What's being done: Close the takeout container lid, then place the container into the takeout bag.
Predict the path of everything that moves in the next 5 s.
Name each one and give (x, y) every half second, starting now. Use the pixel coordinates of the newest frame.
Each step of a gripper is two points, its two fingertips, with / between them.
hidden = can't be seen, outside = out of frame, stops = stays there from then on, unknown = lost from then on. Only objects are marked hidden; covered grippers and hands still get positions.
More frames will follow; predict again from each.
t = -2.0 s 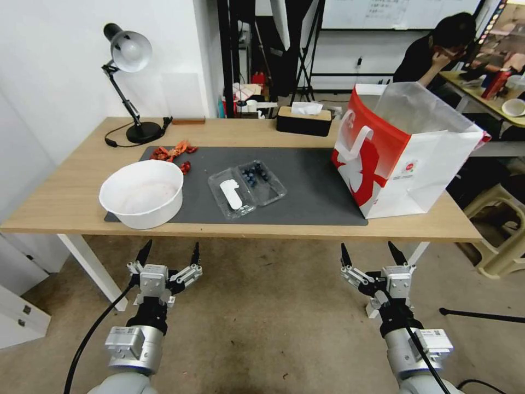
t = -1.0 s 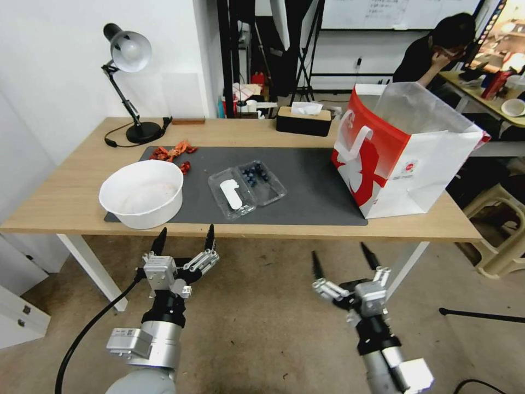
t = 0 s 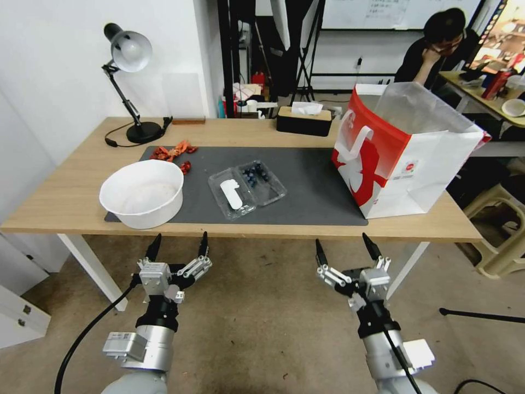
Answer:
robot's left gripper: (163, 236)/(206, 233) (159, 238)/(203, 236) (155, 242)/(199, 239) (151, 245)/(194, 241) (150, 245)/(193, 241) (149, 245)/(192, 241) (148, 244)/(192, 240) (147, 245)/(190, 239) stops
robot's right gripper: (362, 237)/(317, 243) (339, 210)/(301, 218) (320, 182)/(288, 191) (299, 170)/(270, 180) (288, 175)/(262, 188) (286, 173)/(260, 185) (290, 175)/(264, 187) (293, 175)/(267, 187) (296, 179)/(270, 190) (300, 183)/(273, 192) (301, 188)/(274, 196)

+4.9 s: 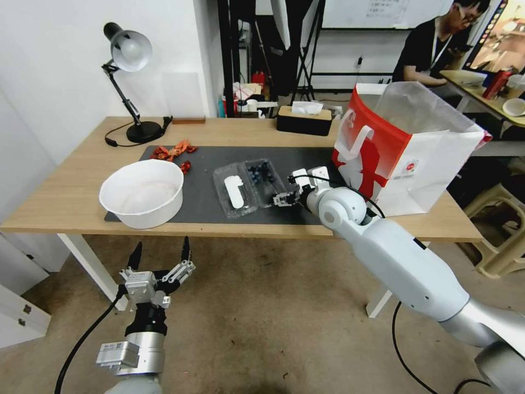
robot's left gripper: (143, 244)/(187, 238) (145, 243)/(189, 238) (144, 243)/(188, 237) (143, 242)/(187, 237) (143, 242)/(187, 237) (143, 240)/(188, 235) (153, 237)/(196, 233) (176, 240)/(215, 236) (199, 225)/(223, 206) (238, 211)/(251, 185) (246, 216)/(262, 191)
robot's right gripper: (301, 187)/(273, 195) (301, 189)/(273, 197) (299, 189)/(271, 196) (296, 193)/(268, 200) (294, 194)/(266, 201) (307, 177)/(277, 182) (338, 180)/(302, 186) (372, 233)/(331, 236) (343, 248)/(304, 254) (345, 254)/(305, 259) (346, 257)/(306, 262)

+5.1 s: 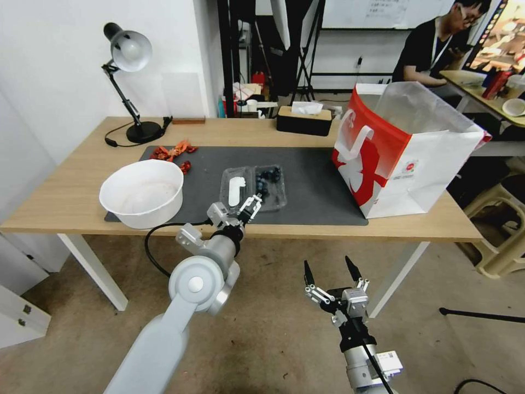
clear plastic blueberry container: (253, 190) (253, 190) (253, 189) (253, 189) (253, 188) (255, 185) (264, 181) (268, 181) stops
robot's left gripper: (247, 217)/(264, 192) (250, 213)/(266, 190) (247, 217)/(264, 193) (246, 215)/(262, 192) (243, 212)/(258, 188) (241, 203)/(254, 179) (253, 181)/(270, 164) (283, 187)/(302, 169) (282, 197)/(296, 188) (282, 193)/(284, 192) (278, 192)/(278, 192)
robot's right gripper: (345, 258)/(306, 262) (345, 258)/(306, 263) (345, 258)/(306, 263) (345, 258)/(306, 263) (343, 260)/(304, 265) (341, 262)/(302, 267) (342, 261)/(303, 267) (344, 262)/(304, 268) (339, 251)/(302, 255) (340, 189)/(325, 179) (318, 173)/(303, 152)

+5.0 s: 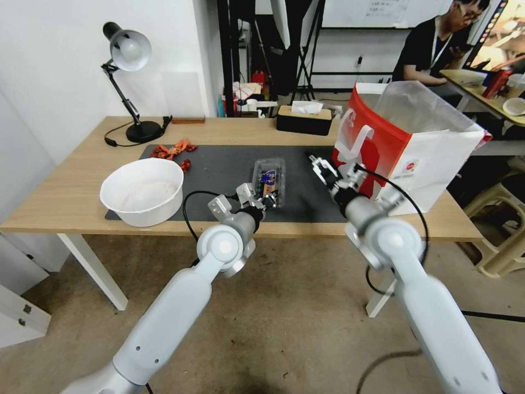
clear plastic blueberry container: (268, 183) (268, 183) (268, 183) (268, 183) (269, 184) (270, 185) (272, 186) (279, 187) (281, 181) (297, 139) (373, 66)
robot's left gripper: (278, 192)/(278, 192) (276, 193)/(277, 193) (275, 194)/(275, 194) (274, 193)/(275, 193) (275, 192)/(275, 192) (271, 191)/(271, 191) (233, 194)/(236, 193) (179, 205)/(201, 204) (162, 238)/(198, 240) (158, 244)/(194, 245) (159, 249)/(196, 248)
robot's right gripper: (318, 173)/(303, 152) (293, 182)/(271, 166) (288, 187)/(264, 172) (282, 189)/(259, 173) (278, 187)/(266, 179) (274, 183)/(273, 183) (276, 183)/(276, 183) (284, 184)/(284, 184) (286, 181)/(286, 181) (290, 135)/(290, 135) (409, 48)/(408, 48)

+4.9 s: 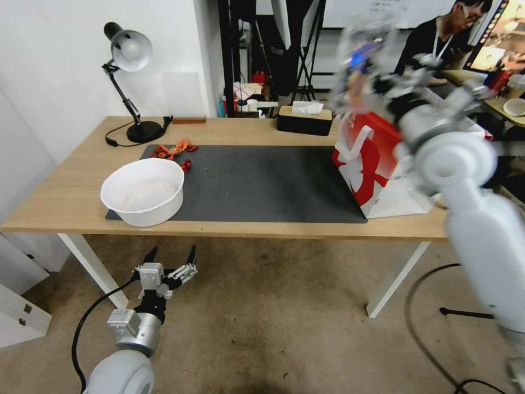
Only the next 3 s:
clear plastic blueberry container: (361, 66) (421, 67) hidden hidden hidden hidden hidden
robot's left gripper: (158, 248)/(195, 247) (163, 248)/(199, 247) (164, 246)/(200, 245) (167, 244)/(203, 243) (166, 246)/(202, 245) (169, 246)/(206, 247) (170, 251)/(207, 253)
robot's right gripper: (369, 61)/(369, 61) (432, 66)/(432, 66) (436, 92)/(424, 80) (427, 99)/(394, 90) (417, 158)/(374, 163) (396, 248)/(355, 250) (385, 254)/(346, 256)

